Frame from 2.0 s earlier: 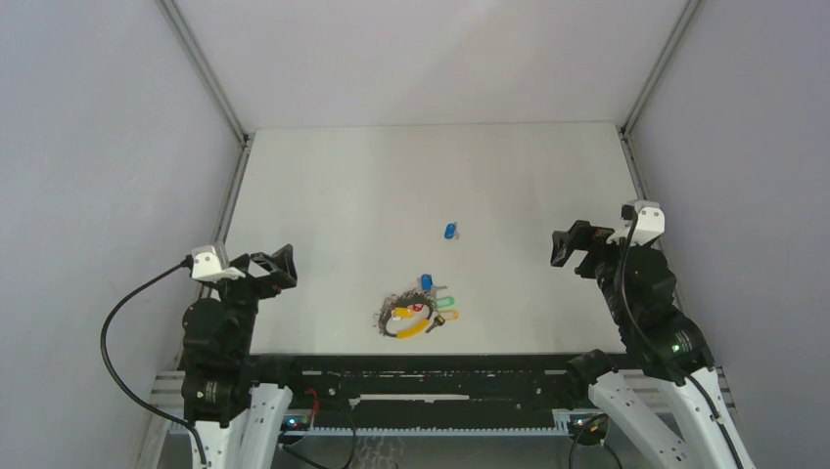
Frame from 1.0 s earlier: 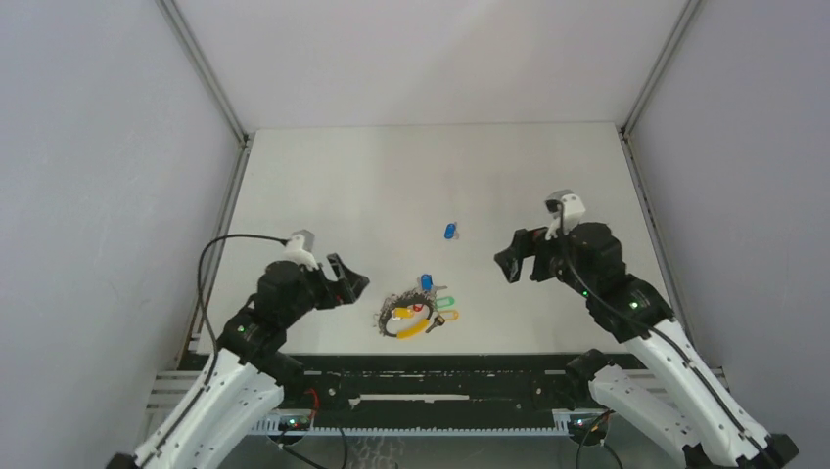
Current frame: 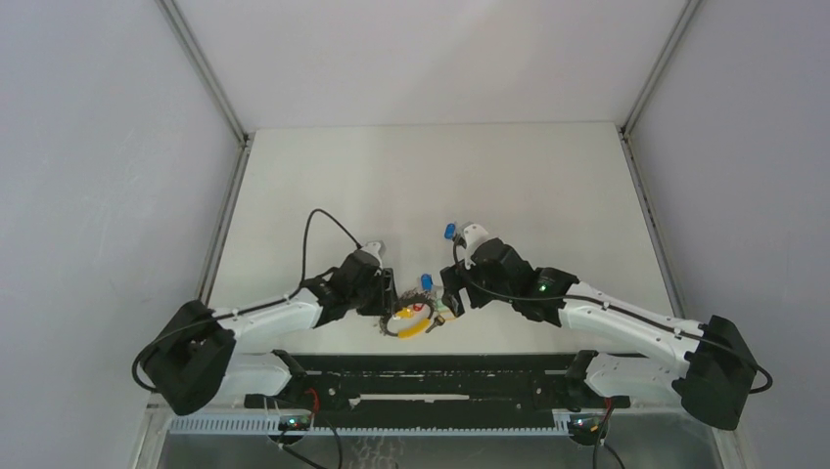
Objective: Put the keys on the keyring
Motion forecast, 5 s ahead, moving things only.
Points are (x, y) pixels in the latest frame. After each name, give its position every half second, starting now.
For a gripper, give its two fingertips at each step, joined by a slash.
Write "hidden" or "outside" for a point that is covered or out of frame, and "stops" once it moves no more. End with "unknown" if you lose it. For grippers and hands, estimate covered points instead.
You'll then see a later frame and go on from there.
large keyring with colored tagged keys: (412, 312) (434, 308) (440, 307) (440, 307) (440, 307) (448, 306) (449, 306) (455, 304) stops
robot's left gripper: (386, 307)/(401, 307) (428, 284)/(437, 284) (394, 286)/(410, 288) (394, 312)/(405, 317) (401, 319)/(410, 324) (412, 312)/(419, 317) (412, 314)/(420, 319) (422, 310)/(422, 310) (419, 293)/(419, 293) (392, 293)/(400, 297) (388, 294)/(396, 296)
robot's right gripper: (444, 300)/(471, 282) (450, 298)/(478, 281) (452, 298)/(478, 282) (451, 298)/(478, 281) (452, 297)/(479, 281) (454, 296)/(481, 280) (455, 295)/(482, 280) (456, 296)/(483, 280) (455, 296)/(480, 279) (442, 311)/(450, 302) (431, 320)/(436, 314)

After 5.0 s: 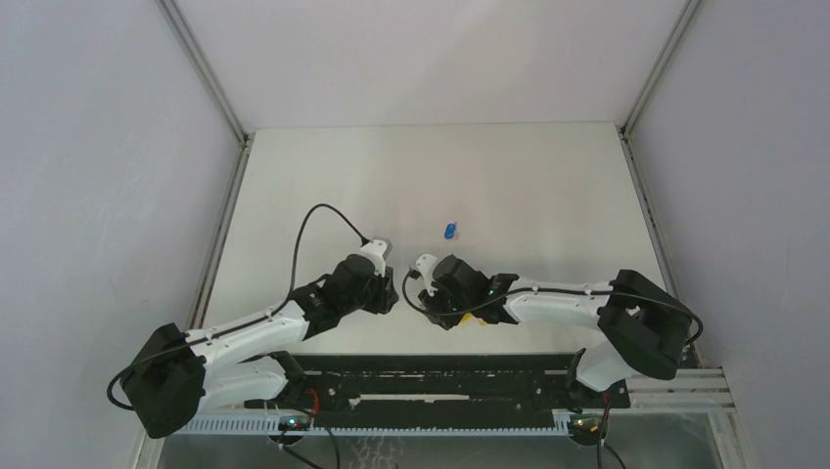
large keyring with colored tagged keys: (458, 304) (456, 303) (457, 303) (458, 303) (458, 303) (458, 303) (456, 304) (450, 309) (445, 314) stops
robot's left gripper: (388, 294)/(397, 296) (390, 294)/(399, 297) (389, 295)/(398, 298) (391, 286)/(401, 291) (403, 284)/(415, 294) (408, 291)/(421, 301) (410, 283)/(423, 291) (402, 278)/(415, 285) (412, 278)/(422, 293) (423, 293)/(426, 305) (427, 293)/(428, 305)
robot's right gripper: (431, 320)/(435, 314) (428, 319)/(431, 315) (431, 317)/(431, 316) (432, 295)/(433, 294) stops

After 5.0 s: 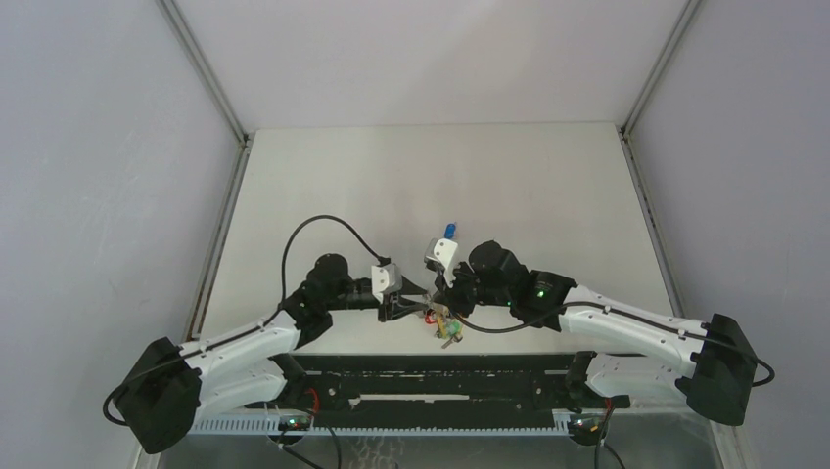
large keyring with colored tagged keys: (442, 317) (441, 319) (440, 317) (430, 311) (419, 308) (411, 304) (409, 303) stops
robot's left gripper: (427, 293)/(428, 305) (430, 299)/(430, 300) (425, 292)/(425, 292) (416, 283)/(416, 283) (400, 275)/(400, 275) (384, 273)/(384, 273) stops
robot's right gripper: (434, 297)/(434, 296) (434, 297)/(434, 297) (436, 292)/(438, 288) (431, 284)/(436, 268) (435, 266)/(454, 242) (441, 241)/(461, 230) (441, 229)/(455, 222) (446, 239)/(455, 233) (445, 240)/(452, 232) (448, 237)/(451, 233) (447, 239)/(447, 239)

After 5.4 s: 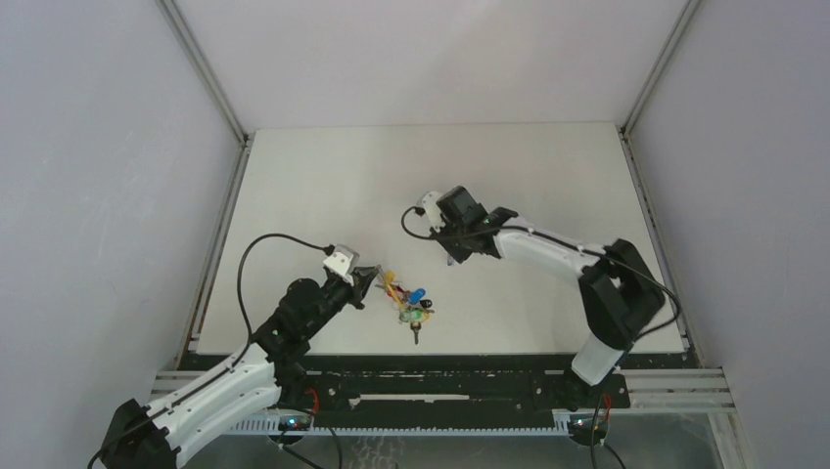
key with blue tag: (451, 259) (444, 273) (435, 284) (440, 283) (447, 279) stops
robot's right gripper: (452, 252)/(452, 251) (445, 280)/(445, 279) (431, 286)/(432, 285) (444, 280)/(444, 279) (452, 285)/(458, 282) (450, 270)/(460, 265) (456, 281)/(463, 279) (453, 279)/(457, 279) (454, 278)/(454, 278) (445, 267)/(445, 267) (445, 270)/(445, 269)

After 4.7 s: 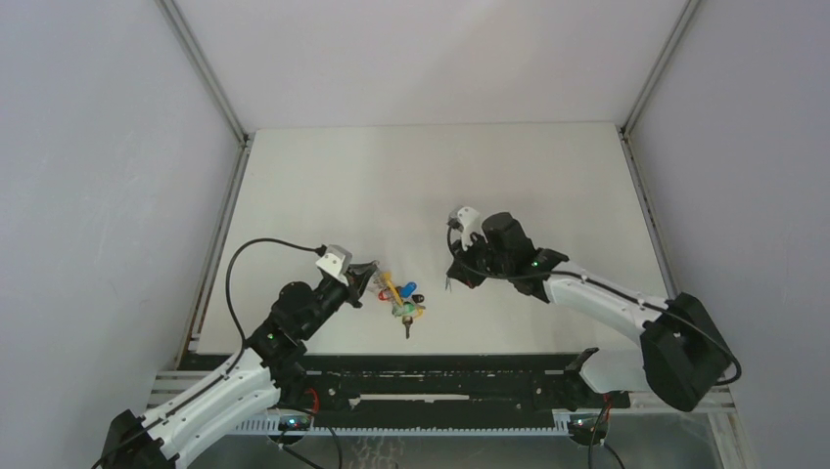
key with blue tag: (450, 279) (442, 271) (458, 291) (458, 309) (442, 284) (438, 283) stops
robot's right gripper: (449, 272)/(449, 271) (442, 264)/(443, 264) (456, 283)/(457, 283) (461, 301)/(462, 301) (450, 281)/(451, 280) (454, 284)/(459, 281) (444, 273)/(451, 267) (442, 281)/(448, 275) stops

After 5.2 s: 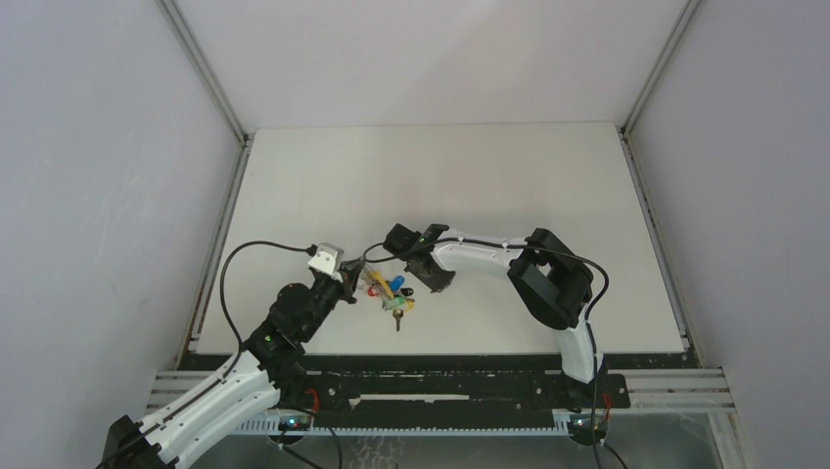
large keyring with colored tagged keys: (388, 289) (388, 289) (388, 289) (392, 290) (399, 296) (405, 303) (411, 309) (413, 306) stops
key with blue tag: (434, 288) hidden hidden (446, 256) (434, 265) (430, 273) (427, 281) stops
robot's left gripper: (362, 260)/(362, 260) (362, 260)/(362, 260) (364, 260)/(364, 260) (376, 264)/(376, 264) (392, 273)/(392, 273) (402, 283)/(402, 283) (407, 288)/(407, 288) (409, 280)/(409, 280) stops
robot's right gripper: (446, 283)/(448, 282) (448, 281)/(448, 281) (454, 267)/(454, 267) (449, 250)/(449, 250) (436, 260)/(436, 259) (428, 273)/(428, 272) (426, 277)/(426, 276) stops

